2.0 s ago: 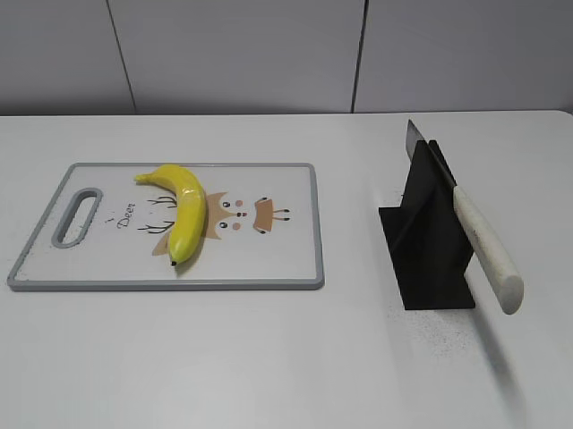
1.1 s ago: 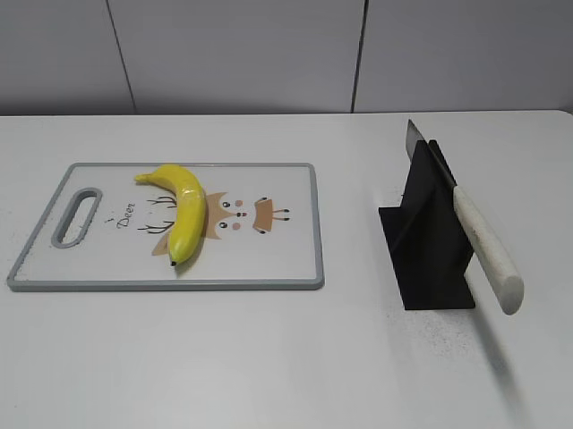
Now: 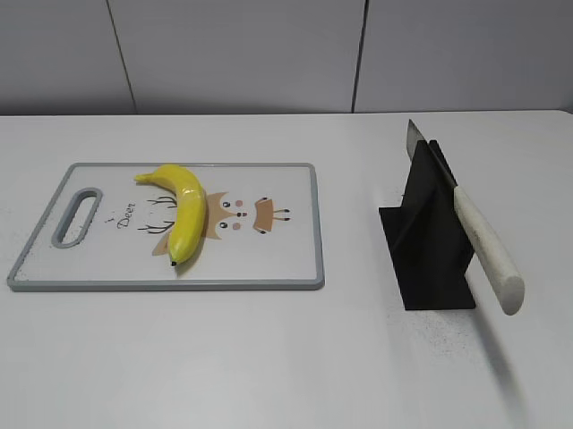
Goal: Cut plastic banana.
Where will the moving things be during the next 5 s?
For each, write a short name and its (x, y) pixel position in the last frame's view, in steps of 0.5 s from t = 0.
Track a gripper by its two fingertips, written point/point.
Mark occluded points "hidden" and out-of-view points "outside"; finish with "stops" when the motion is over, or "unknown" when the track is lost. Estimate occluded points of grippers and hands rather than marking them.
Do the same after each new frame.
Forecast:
white-handled kitchen knife: (465, 214) (465, 214) (465, 214) (465, 214) (465, 214) (466, 214) (470, 214) (479, 198) (490, 157) (501, 57) (471, 8)
robot's right gripper: outside outside (541, 212)/outside (486, 246)/(545, 227) (475, 250)/(531, 237) (470, 267)/(514, 256) (490, 271)/(509, 267) (501, 253)/(520, 250) (504, 215)/(524, 212) (527, 69)/(550, 67) (513, 47)/(533, 42)

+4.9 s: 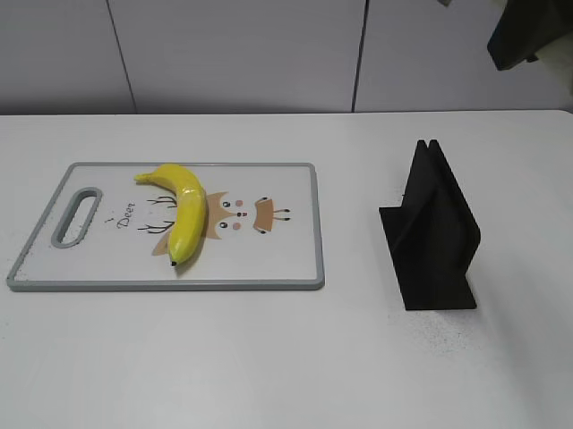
white-handled kitchen knife: (492, 4) (405, 20) (312, 49) (240, 86) (221, 95) (202, 105) (195, 108) (191, 111) (197, 135) (206, 173) (207, 175)
robot's left gripper: outside outside outside outside/(44, 15) (95, 36)/(91, 76) (107, 78)/(101, 112) (111, 98)/(107, 119) (107, 112)/(106, 114) (118, 138)/(118, 140) (145, 190)/(145, 192) (143, 184)/(143, 186)
robot's right gripper: (515, 43)/(536, 39) (467, 95)/(482, 85) (387, 68)/(397, 58) (334, 118)/(336, 106) (291, 125)/(292, 115) (296, 124)/(297, 114) (294, 124)/(296, 114) (295, 124)/(296, 114) (298, 143)/(299, 134) (299, 204)/(300, 195) (301, 195)/(302, 186)

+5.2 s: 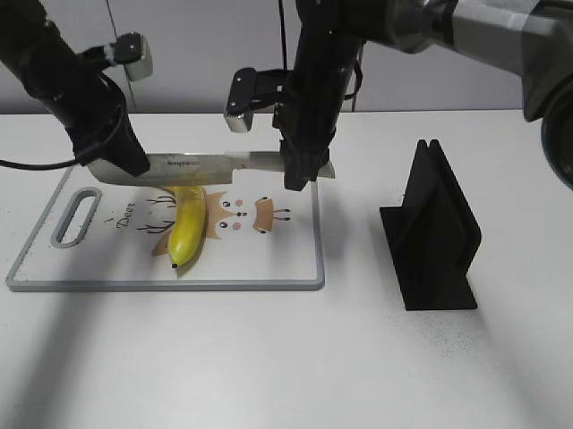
white-handled kitchen knife: (206, 167) (195, 117) (208, 103) (249, 70) (315, 45) (385, 56) (463, 112) (483, 159) (487, 172) (493, 165) (486, 176)
robot's left gripper: (137, 170)/(137, 172) (120, 114)/(119, 117) (132, 42)/(137, 82) outside/(83, 12) outside outside outside stops
robot's right gripper: (303, 179)/(304, 170) (302, 132)/(303, 121) (305, 118)/(306, 108) (309, 70)/(315, 61) (339, 19)/(353, 15) (426, 100)/(444, 97) (494, 164)/(514, 163) (505, 216)/(526, 214) (498, 218)/(519, 218) (507, 214)/(527, 213) (494, 241)/(513, 241)

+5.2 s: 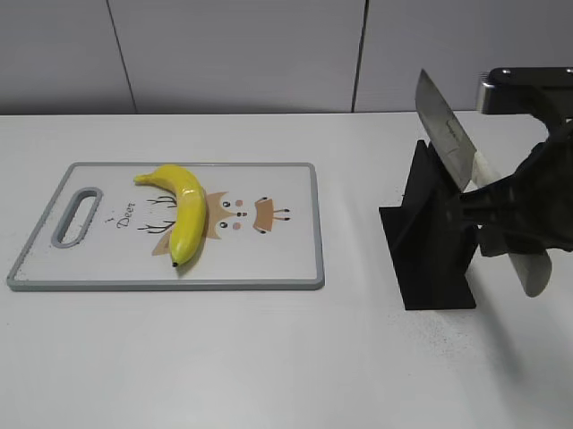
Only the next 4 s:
white-handled kitchen knife: (483, 181) (478, 188) (468, 198) (460, 206) stops
robot's right gripper: (496, 236)/(515, 235) (490, 240)/(508, 239) (478, 247)/(495, 245) (450, 252)/(511, 248) (464, 165)/(534, 151) outside outside/(273, 13) outside outside

